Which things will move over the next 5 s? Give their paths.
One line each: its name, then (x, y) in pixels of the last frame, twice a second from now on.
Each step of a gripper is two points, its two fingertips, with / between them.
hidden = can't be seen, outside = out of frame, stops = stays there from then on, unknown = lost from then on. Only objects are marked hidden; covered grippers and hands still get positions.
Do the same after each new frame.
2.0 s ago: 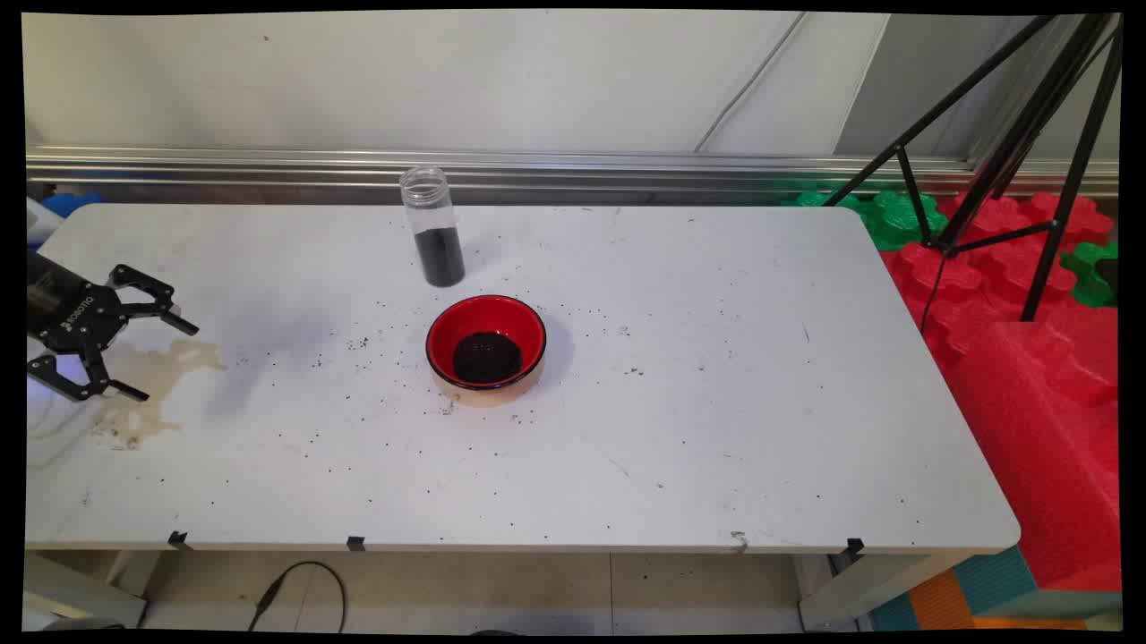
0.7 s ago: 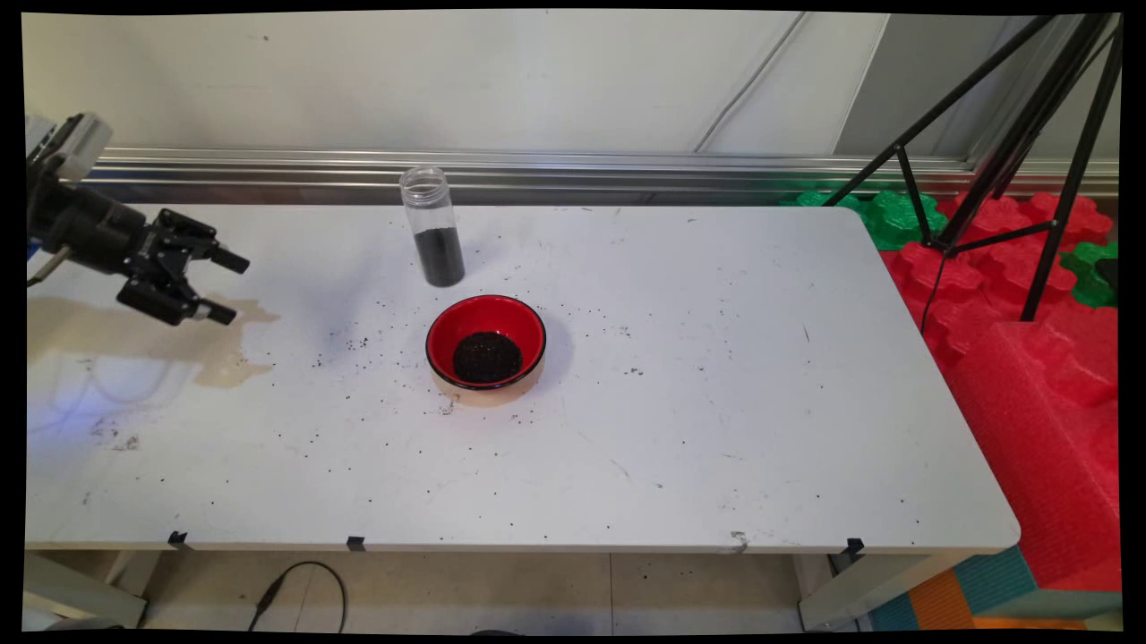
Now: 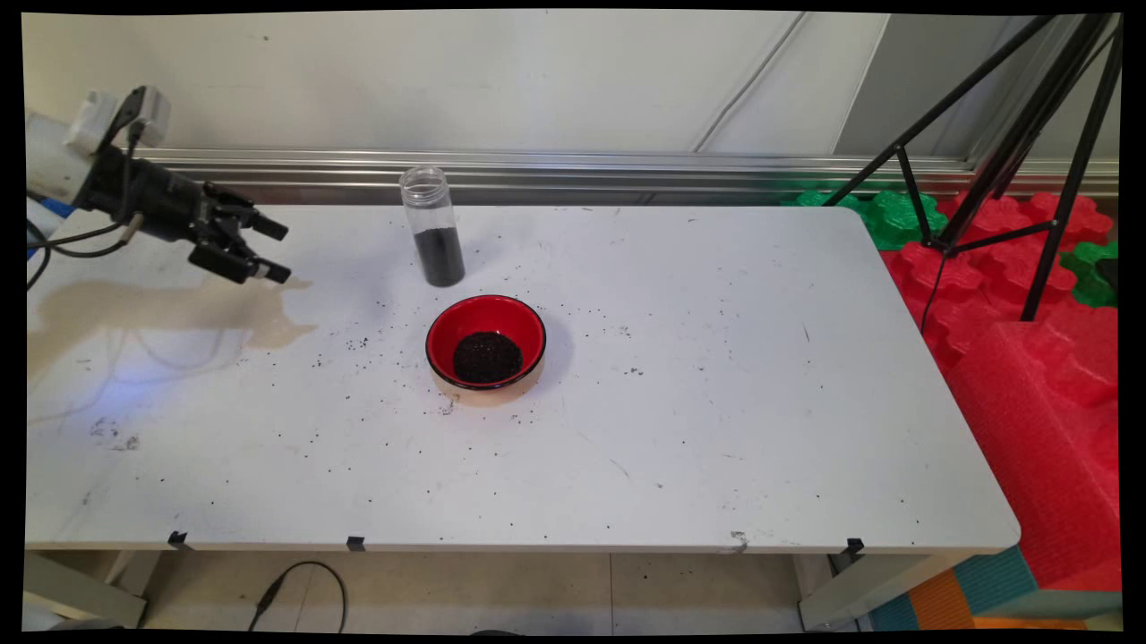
black two-finger gripper: (286, 233)/(288, 276) (320, 224)/(323, 266) (353, 216)/(359, 256) (385, 209)/(392, 248) (411, 208)/(419, 248) (434, 207)/(443, 247) (443, 207)/(452, 245) (448, 207)/(457, 243) (452, 208)/(460, 241) (456, 209)/(462, 234) (459, 198)/(464, 224)

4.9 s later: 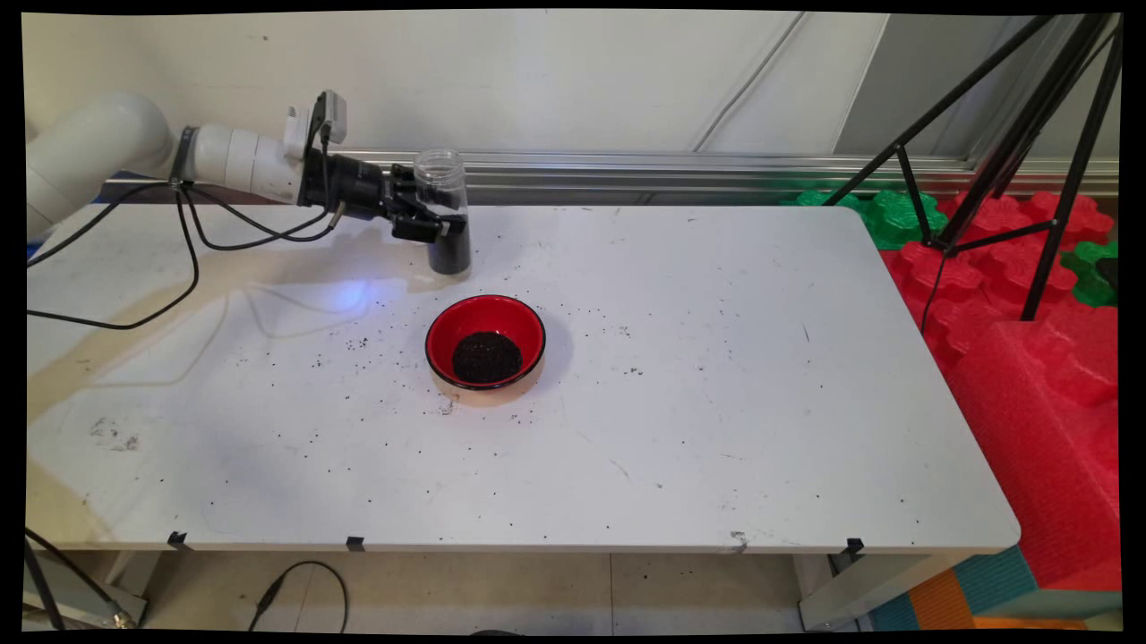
clear bottle of dark grains: (444, 213) (446, 198) (449, 186) (454, 183) (457, 191) (460, 202) (462, 212) (465, 221) stops
black two-finger gripper: (458, 200)/(464, 225) (460, 185)/(466, 216) (462, 172)/(467, 207) (465, 166)/(469, 206) (468, 171)/(469, 215) (472, 181)/(469, 227) (476, 189)/(471, 237) (481, 200)/(473, 245) (486, 207)/(477, 247) (491, 213)/(480, 245) (494, 218)/(483, 241)

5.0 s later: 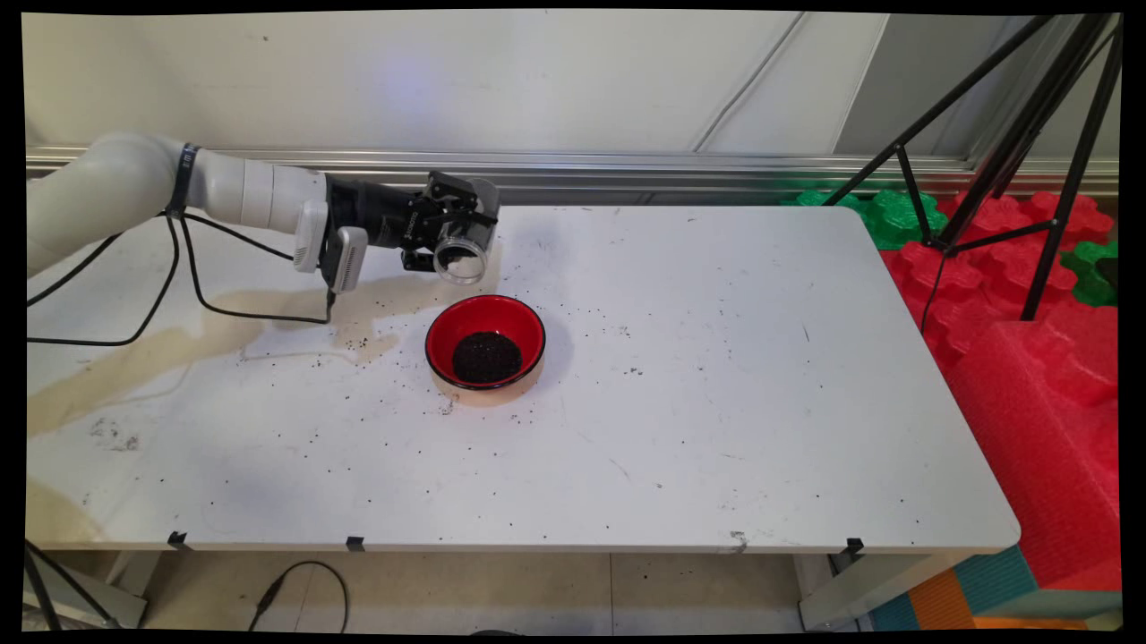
clear bottle of dark grains: (467, 229) (469, 226) (472, 222) (477, 216) (484, 210) (488, 206) stops
black two-finger gripper: (494, 218)/(483, 241) (497, 220)/(488, 235) (500, 216)/(492, 228) (504, 210)/(497, 221) (511, 205)/(504, 214) (515, 204)/(508, 210) stops

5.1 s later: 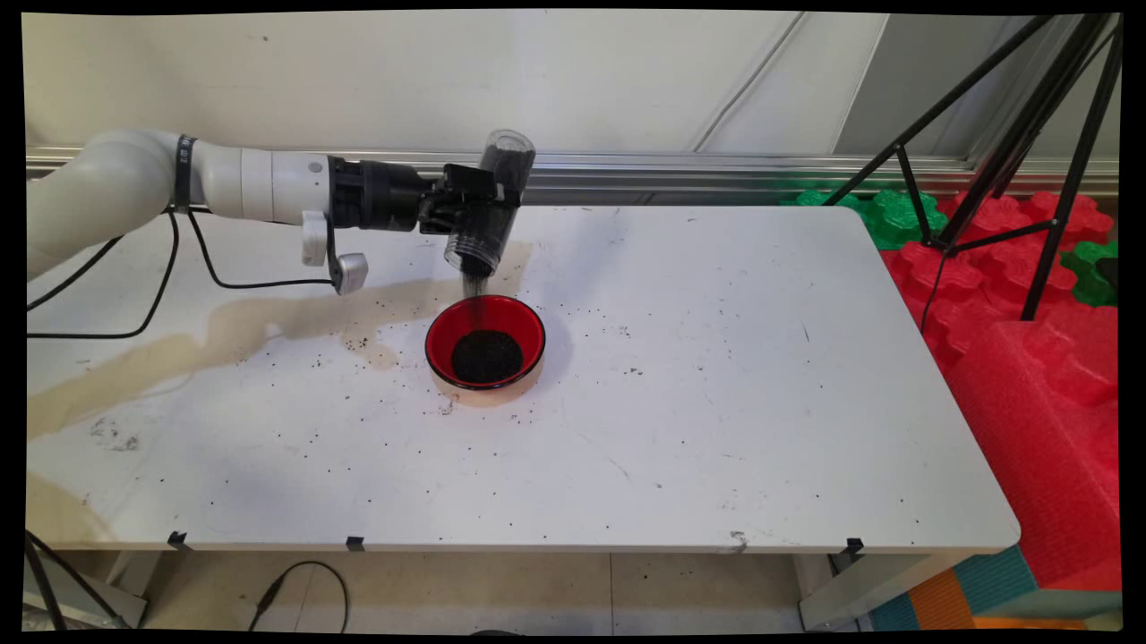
black two-finger gripper: (518, 204)/(510, 206) (518, 204)/(511, 206) (519, 206)/(512, 206) (521, 206)/(512, 207) (521, 207)/(512, 207) (519, 207)/(512, 209) (518, 207)/(510, 211) (514, 207)/(506, 215) (510, 198)/(500, 219) (504, 190)/(494, 225) (491, 174)/(488, 214)

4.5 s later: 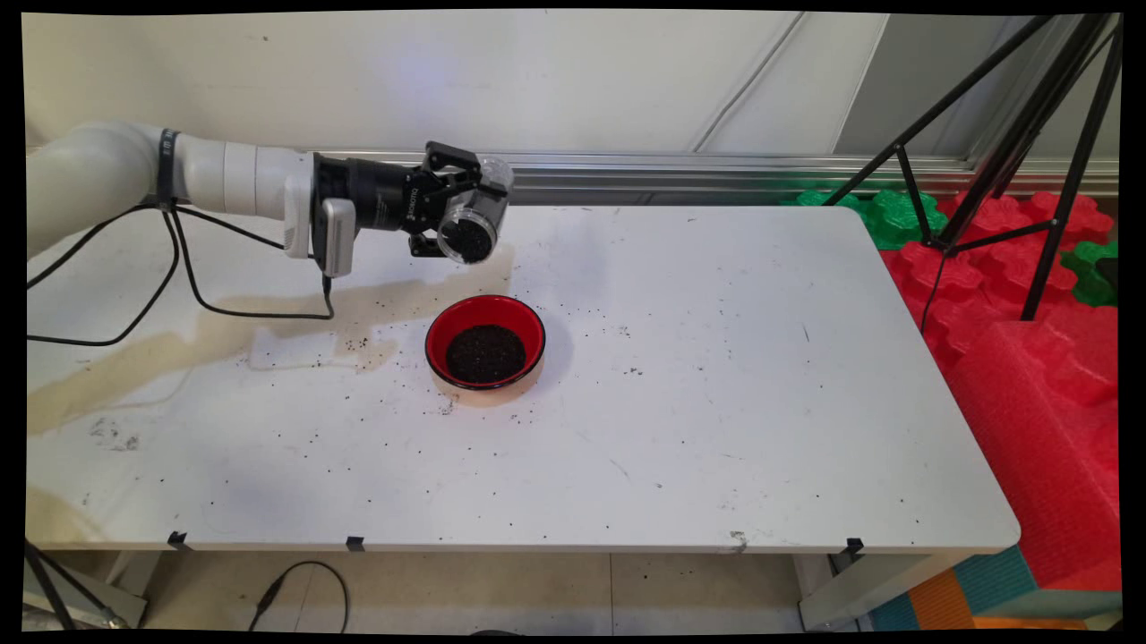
clear bottle of dark grains: (476, 209) (471, 195) (466, 181) (456, 163) (446, 144) (435, 131) (424, 138) (416, 162) (413, 193) (411, 217) (410, 229)
black two-finger gripper: (505, 191)/(494, 225) (492, 175)/(488, 215) (478, 159)/(482, 205) (466, 142)/(475, 183) (462, 129)/(471, 161) (453, 121)/(463, 143) (441, 130)/(452, 149) (432, 155)/(443, 173) (426, 183)/(437, 204) (423, 204)/(434, 228) (421, 216)/(432, 240)

